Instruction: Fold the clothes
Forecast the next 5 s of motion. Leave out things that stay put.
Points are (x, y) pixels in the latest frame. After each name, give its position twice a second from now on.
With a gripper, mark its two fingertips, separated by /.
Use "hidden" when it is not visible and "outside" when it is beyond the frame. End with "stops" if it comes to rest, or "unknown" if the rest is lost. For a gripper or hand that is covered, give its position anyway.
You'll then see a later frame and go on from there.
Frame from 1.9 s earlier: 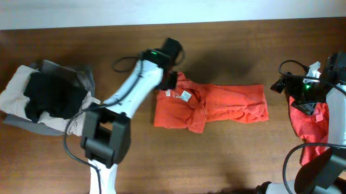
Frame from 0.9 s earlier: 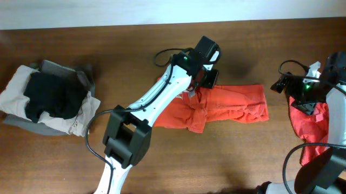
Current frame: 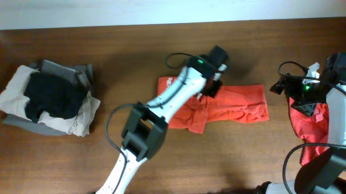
orange-red printed t-shirt: (204, 103) (204, 103) (204, 103) (212, 102) (220, 101) (217, 102) (210, 104) stops
robot's left gripper: (210, 91)/(211, 92) (186, 66)/(195, 71) (121, 56)/(136, 58) (83, 45)/(103, 43) (83, 45)/(104, 43) (83, 45)/(104, 43) (79, 44)/(102, 42) (80, 44)/(103, 42) (80, 44)/(103, 42) (82, 44)/(106, 42) (84, 44)/(107, 42)
robot's right gripper: (271, 90)/(291, 105) (271, 90)/(291, 105) (259, 102)/(276, 113) (239, 107)/(244, 109) (258, 99)/(258, 99) (228, 86)/(228, 86) (183, 102)/(195, 99) (219, 90)/(224, 91) (212, 124)/(214, 124) (207, 103)/(208, 103) (183, 120)/(184, 120)

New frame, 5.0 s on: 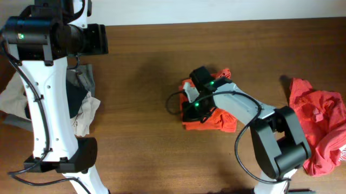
orange-red printed t-shirt: (209, 102) (208, 104) (209, 104) (209, 103) (209, 102) (210, 102) (211, 101) (204, 96) (186, 83) (168, 70) (111, 74)
robot's left gripper: (84, 44)/(107, 42) (95, 48)/(117, 45) (134, 60)/(152, 62) (139, 79)/(154, 79) (165, 102)/(177, 101) (180, 102)/(189, 101) (187, 111)/(204, 108) (199, 110)/(202, 109) (197, 109)/(198, 109) (161, 70)/(163, 69) (73, 47)/(75, 45)
robot's right gripper: (183, 120)/(184, 120) (201, 93)/(204, 92) (215, 93)/(216, 93) (221, 72)/(223, 72) (225, 87)/(227, 88) (224, 105)/(226, 106) (224, 106)/(226, 106) (224, 106)/(226, 106) (237, 110)/(238, 110) (250, 101)/(252, 101) (250, 102)/(251, 103)

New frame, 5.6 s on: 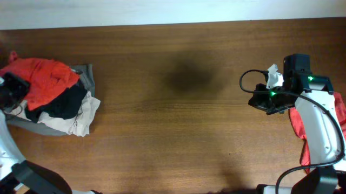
orange-red printed t-shirt: (42, 80) (45, 84) (46, 86) (46, 85) (47, 84) (48, 83) (50, 85) (50, 87) (51, 91) (51, 90) (54, 90)
robot's left gripper: (27, 88)/(29, 86) (31, 86)/(32, 84) (36, 105)/(44, 93) (42, 102)/(54, 88) (45, 121)/(57, 106) (68, 88)/(68, 88) (69, 106)/(73, 99) (37, 84)/(43, 81) (45, 106)/(47, 105) (31, 93)/(38, 88) (62, 82)/(70, 79)

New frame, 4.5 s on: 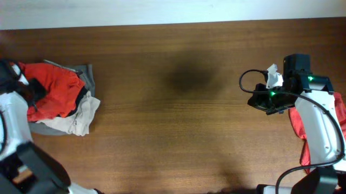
robot's left gripper: (34, 96)/(40, 92) (59, 81)/(67, 77) (58, 77)/(71, 73) (38, 75)/(52, 71) (37, 73)/(54, 67) (49, 57)/(71, 59) (105, 72)/(133, 91) (110, 72)/(141, 92) stops
robot's right gripper: (249, 103)/(250, 103) (249, 103)/(250, 104) (249, 104)/(250, 104) (249, 104)/(250, 105) (249, 104)/(250, 104) (257, 91)/(260, 91) (257, 108)/(290, 101) (256, 111)/(289, 104) (256, 111)/(288, 104) (264, 113)/(299, 112) (243, 135)/(270, 133)

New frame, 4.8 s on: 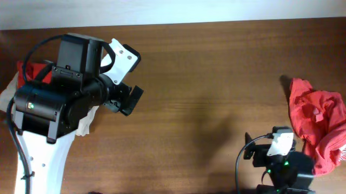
robot's left gripper: (109, 72)/(140, 92) (109, 72)/(140, 92) (109, 72)/(140, 92) (101, 71)/(133, 90) (77, 71)/(114, 84) (91, 122)/(123, 130) (99, 127)/(127, 134) stops
robot's right gripper: (247, 134)/(275, 133) (240, 137)/(266, 135) stops

